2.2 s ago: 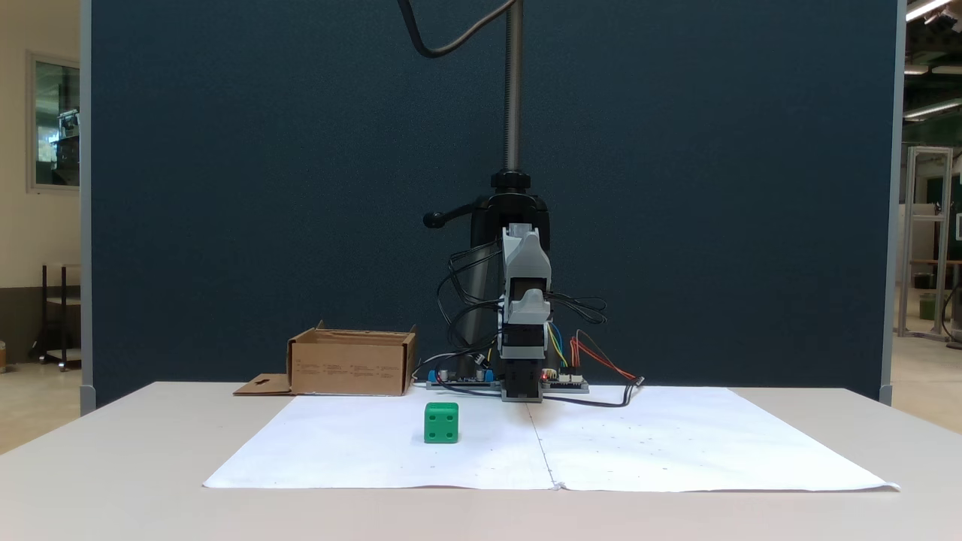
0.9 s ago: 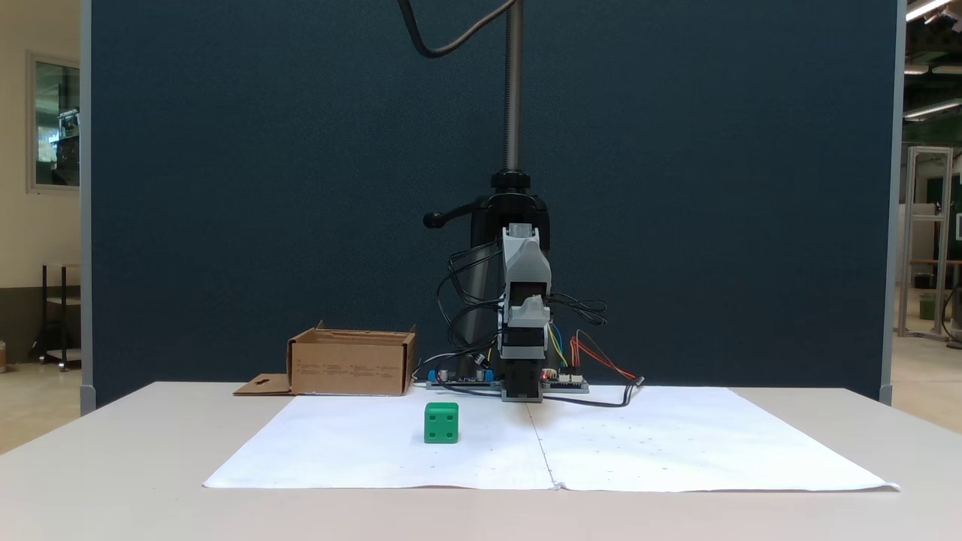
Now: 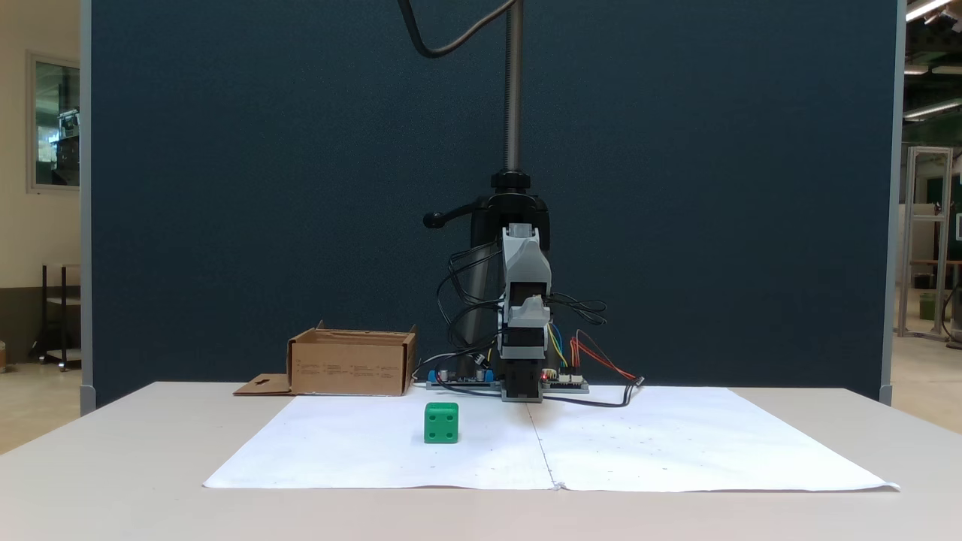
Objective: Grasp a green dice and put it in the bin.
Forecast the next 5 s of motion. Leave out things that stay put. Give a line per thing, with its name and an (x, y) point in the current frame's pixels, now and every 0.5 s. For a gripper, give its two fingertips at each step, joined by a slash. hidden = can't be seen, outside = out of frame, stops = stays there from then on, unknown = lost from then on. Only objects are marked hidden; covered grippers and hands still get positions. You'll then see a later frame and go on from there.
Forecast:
robot gripper: (532, 234)/(532, 239) (534, 242)/(534, 248) (541, 217)/(540, 225) (539, 269)/(536, 273) (533, 305)/(530, 306) (526, 304)/(525, 305) (506, 313)/(506, 314) (485, 323)/(488, 323) (458, 335)/(465, 335) (430, 344)/(447, 343) (434, 367)/(450, 363)

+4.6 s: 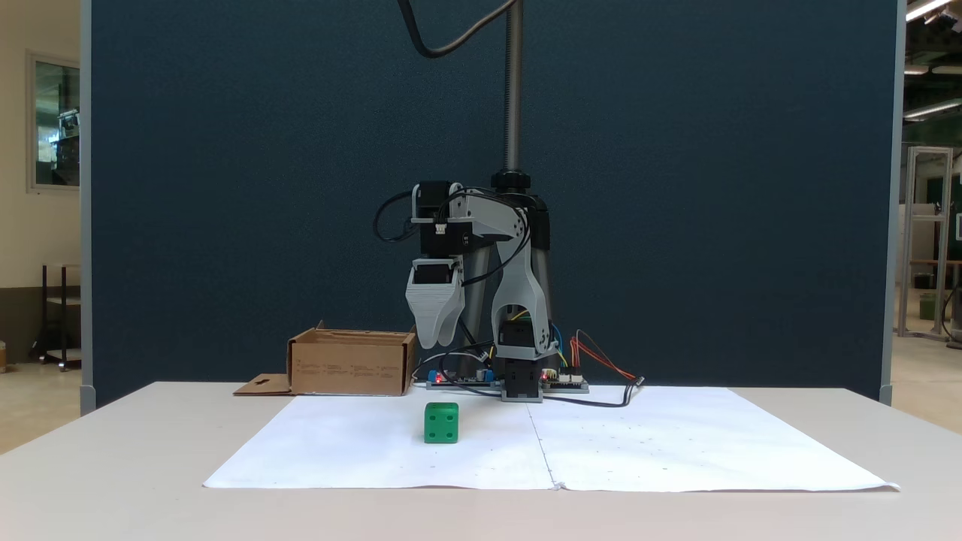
robot gripper: (425, 346)/(445, 344) (436, 372)/(451, 368) (439, 391)/(453, 384) (440, 393)/(453, 386) (442, 393)/(454, 387) (437, 411)/(450, 402) (433, 428)/(447, 417) (430, 435)/(446, 423) (428, 437)/(445, 425) (433, 445)/(445, 430) (434, 445)/(445, 430)

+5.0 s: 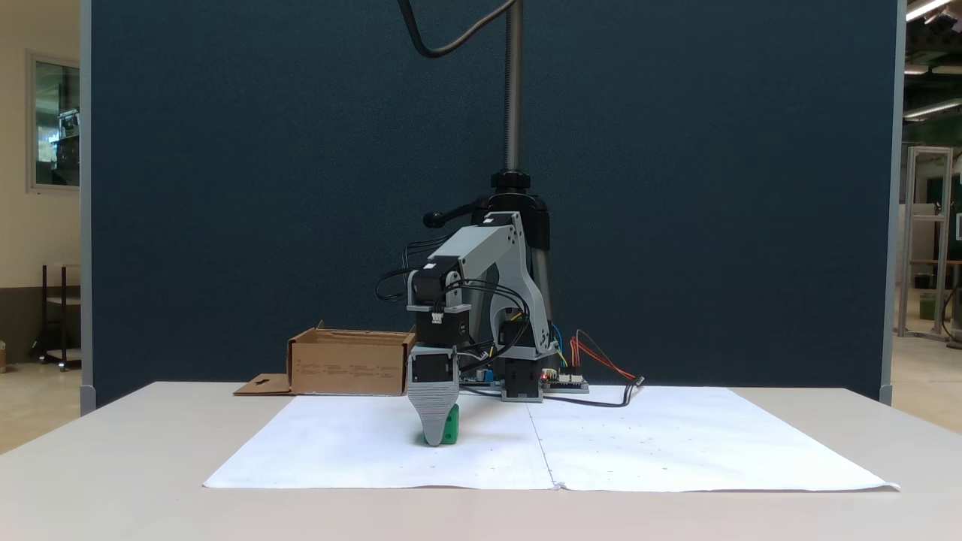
green dice: (442, 424) (463, 360) (390, 306) hidden hidden hidden hidden hidden hidden hidden hidden
robot gripper: (434, 445)/(445, 430) (452, 376)/(465, 367) (368, 315)/(397, 315) (333, 302)/(373, 309) (317, 301)/(367, 314) (400, 266)/(430, 297) (483, 231)/(493, 280) (506, 266)/(509, 317) (526, 315)/(524, 368) (530, 386)/(529, 409) (528, 358)/(528, 362)

